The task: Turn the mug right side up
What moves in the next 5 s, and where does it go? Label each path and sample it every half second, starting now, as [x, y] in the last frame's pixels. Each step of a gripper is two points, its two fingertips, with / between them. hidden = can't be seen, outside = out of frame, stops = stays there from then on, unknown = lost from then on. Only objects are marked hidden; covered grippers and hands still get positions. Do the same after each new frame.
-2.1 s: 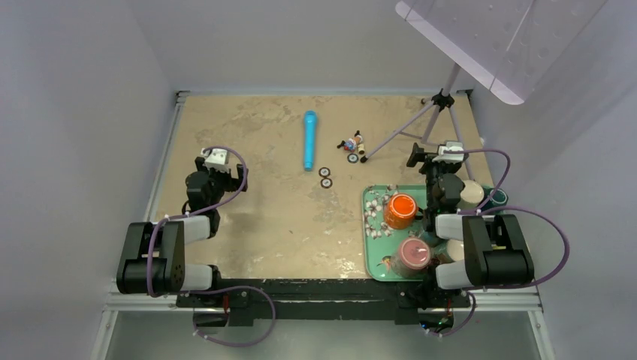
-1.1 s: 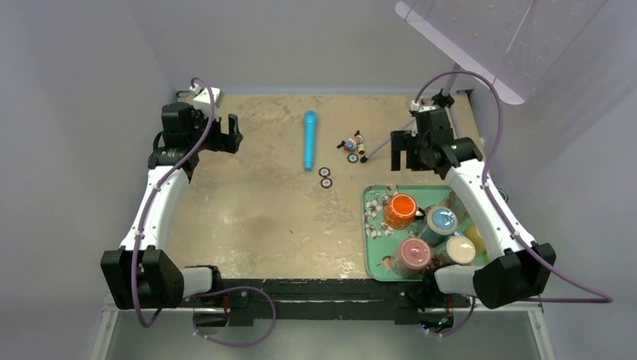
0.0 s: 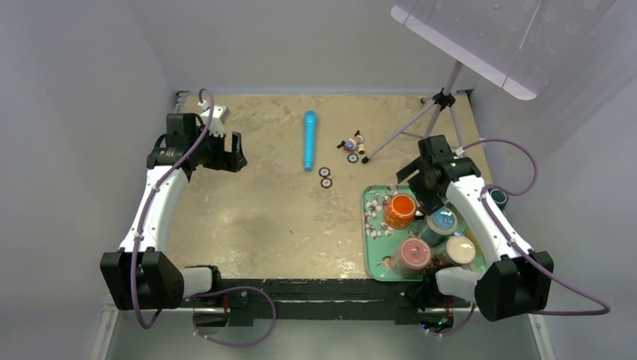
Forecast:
orange mug: [400, 211] [386, 205] [381, 199] [382, 198] [382, 198] [383, 200] [376, 196] [350, 178] [309, 152] [301, 149] [263, 148]
robot's left gripper: [220, 157]/[246, 162] [220, 157]/[245, 162] [220, 156]/[245, 161] [220, 156]/[245, 161] [222, 156]/[246, 161] [221, 156]/[245, 161] [221, 155]/[245, 160] [240, 152]/[257, 159] [278, 158]/[282, 167] [279, 141]/[283, 156] [289, 161]/[289, 162]
robot's right gripper: [401, 182]/[420, 207] [382, 189]/[404, 207] [378, 179]/[401, 197] [400, 170]/[419, 191] [398, 176]/[404, 198] [396, 186]/[401, 204] [398, 193]/[399, 195] [355, 158]/[357, 159] [311, 128]/[313, 127] [300, 127]/[302, 126] [291, 130]/[300, 124]

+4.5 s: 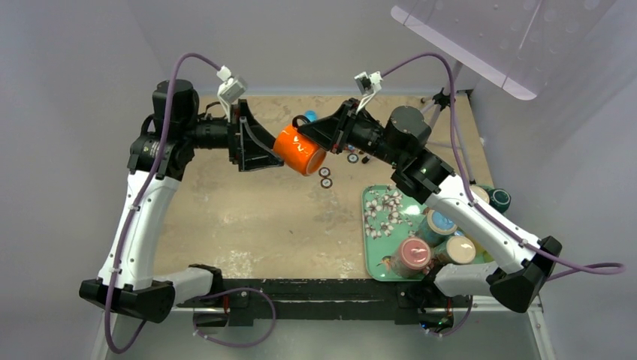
orange mug: [301, 149] [260, 147] [226, 152] [217, 163] [220, 168] stops
pink mug: [411, 257] [411, 257] [411, 257] [411, 257] [411, 257] [409, 256] [387, 224] [386, 215] stops
robot's left gripper: [281, 144]/[284, 159] [287, 159]/[288, 160] [221, 158]/[222, 159] [224, 172]/[225, 172] [224, 171]/[229, 174] [222, 159]/[235, 167] [220, 154]/[235, 163] [223, 156]/[237, 164] [222, 160]/[236, 169] stops
robot's right gripper: [300, 127]/[302, 126] [289, 129]/[305, 119] [316, 135]/[346, 133] [355, 176]/[387, 181] [386, 216]/[416, 231] [385, 232]/[410, 245] [353, 198]/[377, 210] [392, 185]/[413, 206] [399, 186]/[411, 202] [394, 197]/[405, 211] [388, 199]/[391, 201]

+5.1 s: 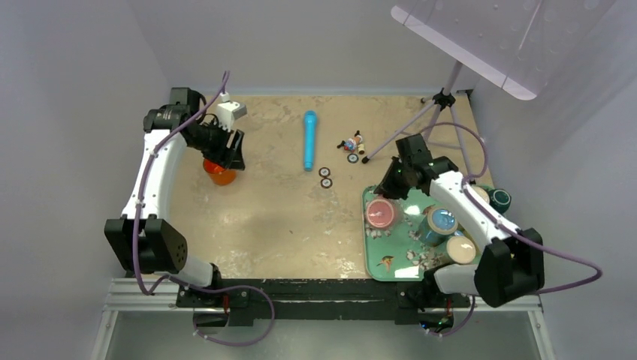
pink mug: [382, 213] [375, 203] [369, 185] [356, 178] [342, 174] [327, 175] [279, 173] [271, 159] [270, 152] stops
blue patterned mug: [438, 225] [438, 225] [438, 225] [438, 225] [438, 225] [438, 225] [438, 225] [438, 225] [438, 225] [438, 225] [419, 211]
robot's left gripper: [232, 159]/[245, 167] [274, 167]/[281, 177] [281, 166]/[284, 181] [298, 134]/[294, 168] [334, 131]/[325, 164] [331, 181]/[330, 182] [278, 177]/[279, 179] [277, 158]/[277, 159] [272, 150]/[280, 157] [270, 125]/[284, 138] [269, 126]/[283, 140]
robot's right gripper: [377, 192]/[379, 194] [367, 184]/[369, 184] [363, 179]/[365, 178] [341, 182]/[342, 180] [338, 186]/[338, 184] [337, 194]/[337, 192] [341, 164]/[359, 149] [375, 168]/[399, 171] [414, 183]/[440, 200] [424, 198]/[446, 217] [393, 181]/[410, 195]

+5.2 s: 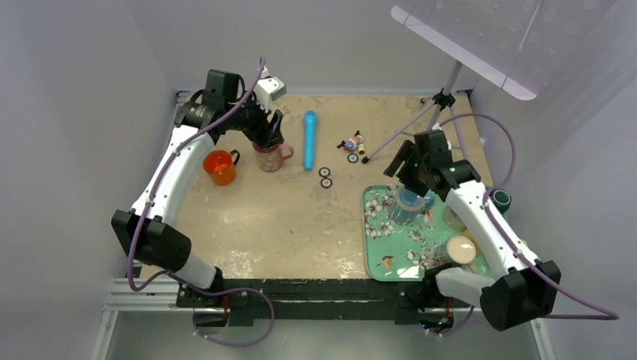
blue patterned mug: [409, 204] [409, 205] [406, 203] [386, 195] [367, 187] [345, 172] [332, 163] [301, 165] [219, 196] stops
robot's left gripper: [269, 126]/[283, 140] [271, 129]/[284, 143] [268, 129]/[282, 144] [268, 132]/[282, 147] [282, 141]/[292, 158] [308, 148]/[314, 161] [322, 165]/[323, 167] [296, 172]/[297, 173] [219, 204]/[221, 206] [217, 199]/[223, 205] [219, 182]/[230, 191]
robot's right gripper: [386, 172]/[406, 185] [417, 175]/[436, 197] [416, 186]/[430, 205] [416, 190]/[419, 194] [373, 167]/[378, 168] [338, 142]/[341, 140] [330, 133]/[333, 131] [334, 138]/[357, 138] [378, 160]/[406, 172] [416, 167]/[442, 187] [465, 171]/[483, 198]

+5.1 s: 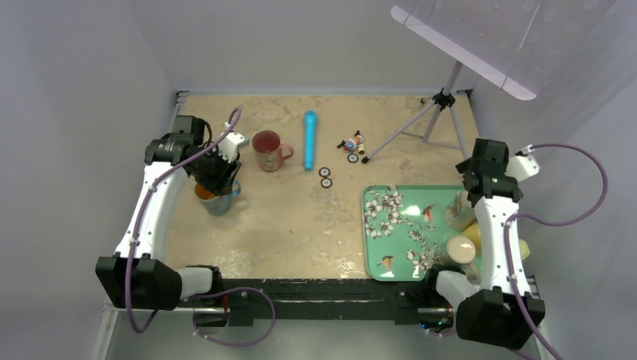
tall cream patterned mug: [465, 204] [459, 203] [428, 198] [419, 202] [419, 202] [412, 205] [405, 208] [389, 199] [371, 190] [354, 181] [351, 176]
robot's left gripper: [220, 183]/[231, 192] [224, 187]/[235, 196] [226, 185]/[237, 193] [226, 184]/[237, 193] [227, 185]/[238, 193] [228, 185]/[239, 193] [227, 184]/[238, 193] [249, 169]/[259, 181] [316, 158]/[322, 170] [336, 161]/[340, 167] [332, 168]/[336, 173]
robot's right gripper: [470, 172]/[487, 200] [471, 180]/[487, 203] [430, 174]/[448, 189] [409, 165]/[435, 175] [386, 179]/[409, 174] [397, 193]/[410, 189] [394, 193]/[399, 192] [378, 168]/[382, 167] [356, 158]/[360, 157] [348, 152]/[351, 151] [348, 150]/[351, 149]

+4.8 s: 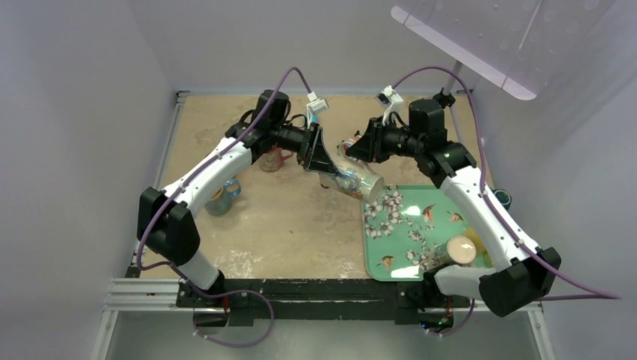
tall cream patterned mug: [351, 179] [350, 173] [310, 176] [274, 184] [265, 186] stops
short beige mug: [456, 252] [456, 252] [456, 252] [456, 252] [456, 252] [456, 251] [456, 250] [449, 241] [437, 226] [425, 212] [421, 209]
robot's left gripper: [335, 166]/[339, 171] [339, 177]/[340, 178] [321, 168]/[322, 170] [265, 203]/[266, 205] [261, 187]/[267, 202] [262, 179]/[270, 196] [264, 180]/[272, 197] stops
robot's right gripper: [348, 151]/[351, 150] [347, 149]/[350, 148] [344, 146]/[366, 143] [385, 141]/[415, 151] [450, 168]/[473, 193] [449, 191]/[470, 218] [452, 207]/[464, 238] [435, 183]/[447, 211] [403, 172]/[423, 195] [445, 186]/[457, 215] [434, 208]/[440, 227]

